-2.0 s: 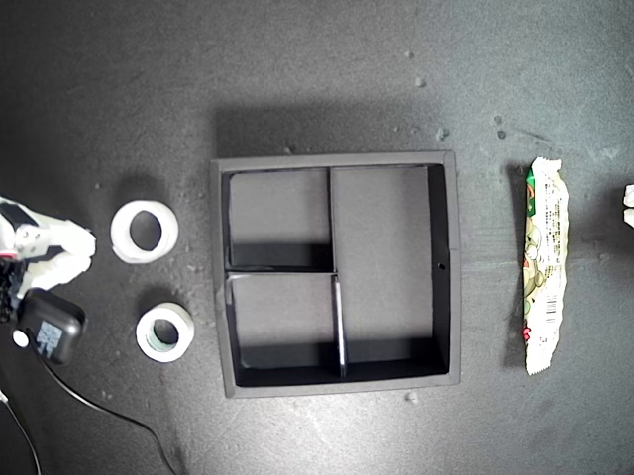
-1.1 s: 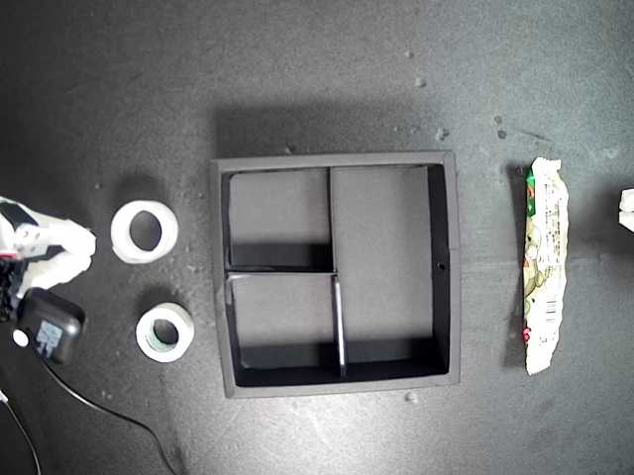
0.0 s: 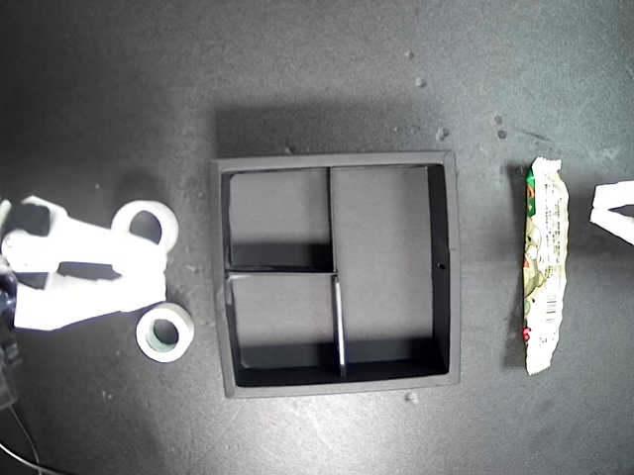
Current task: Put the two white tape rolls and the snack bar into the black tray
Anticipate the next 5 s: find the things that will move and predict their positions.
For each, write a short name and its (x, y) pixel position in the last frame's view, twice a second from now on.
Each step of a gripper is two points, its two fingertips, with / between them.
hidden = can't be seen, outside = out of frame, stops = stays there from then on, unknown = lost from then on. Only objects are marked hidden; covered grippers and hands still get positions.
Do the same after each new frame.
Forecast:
large white tape roll: (145, 232) (145, 232) (145, 232) (145, 232) (145, 232) (145, 232) (145, 232) (145, 232) (150, 242) (156, 252) (188, 241)
wrapped snack bar: (545, 265) (545, 265) (545, 265) (545, 265) (545, 265) (545, 265) (545, 265) (546, 265) (550, 265) (554, 265) (526, 283)
robot's left gripper: (176, 277)/(176, 277) (175, 270)/(175, 270) (175, 273)/(175, 273) (158, 287)/(162, 265) (113, 293)/(126, 273) (105, 285)/(120, 264) (114, 282)/(129, 260) (118, 268)/(127, 252) (114, 260)/(115, 257) (116, 267)/(118, 263) (174, 275)/(176, 271)
robot's right gripper: (585, 221)/(585, 221) (585, 220)/(585, 220) (584, 220)/(585, 220) (586, 224)/(586, 223) (612, 263)/(615, 228) (570, 317)/(545, 294) (573, 328)/(547, 310) (557, 327)/(527, 312) (572, 292)/(543, 274) (559, 274)/(540, 260) (558, 302)/(550, 298)

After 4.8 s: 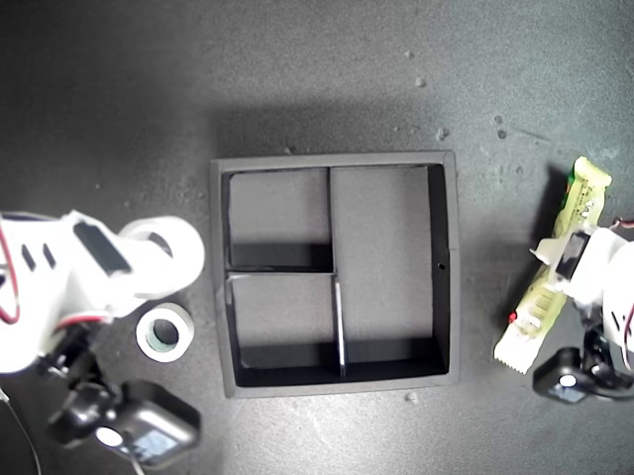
large white tape roll: (160, 257) (232, 217) (290, 189) (272, 212) (260, 216) stops
small white tape roll: (164, 332) (164, 332) (164, 332) (164, 332) (164, 332) (164, 332) (164, 332) (165, 332) (162, 332) (157, 334) (147, 339)
wrapped snack bar: (557, 265) (479, 310) (439, 348) (438, 344) (371, 308) (372, 288) stops
robot's left gripper: (147, 287)/(150, 284) (215, 255)/(218, 251) (252, 234)/(254, 231) (237, 255)/(240, 252) (218, 260)/(241, 233) (130, 365)/(148, 340) (141, 384)/(154, 361) (149, 384)/(162, 361) (143, 370)/(151, 352) (136, 384)/(145, 366) (130, 396)/(140, 378)
robot's right gripper: (556, 277)/(549, 271) (494, 329)/(485, 328) (429, 349)/(420, 349) (428, 347)/(419, 348) (462, 345)/(420, 345) (586, 310)/(575, 304) outside outside outside outside outside

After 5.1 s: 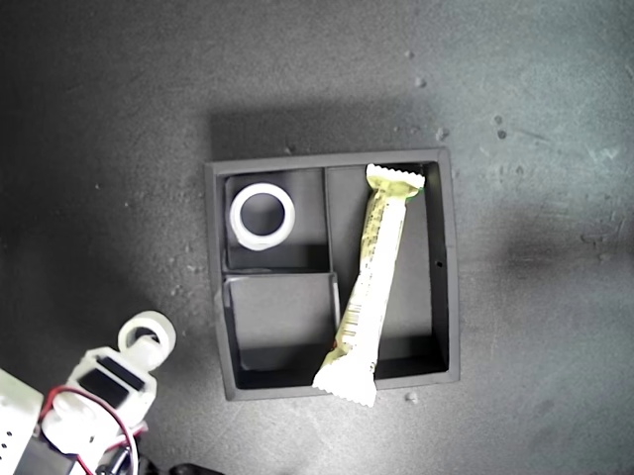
small white tape roll: (147, 339) (147, 339) (142, 333) (123, 326) (201, 366) (285, 319) (260, 318) stops
robot's left gripper: (129, 395)/(139, 376) (125, 387)/(134, 367) (123, 378)/(132, 359) (116, 360)/(117, 357) (189, 390)/(191, 388) (263, 360)/(265, 358) (243, 364)/(256, 345) (235, 394)/(256, 369) (66, 287)/(66, 286) (76, 258)/(76, 258) (72, 262)/(72, 262)
robot's right gripper: outside outside outside outside (632, 225)/(632, 225) (605, 233)/(605, 233) (604, 236)/(604, 236) (590, 235)/(591, 235) (601, 233)/(601, 233) (622, 246)/(622, 246) (622, 246)/(622, 245)

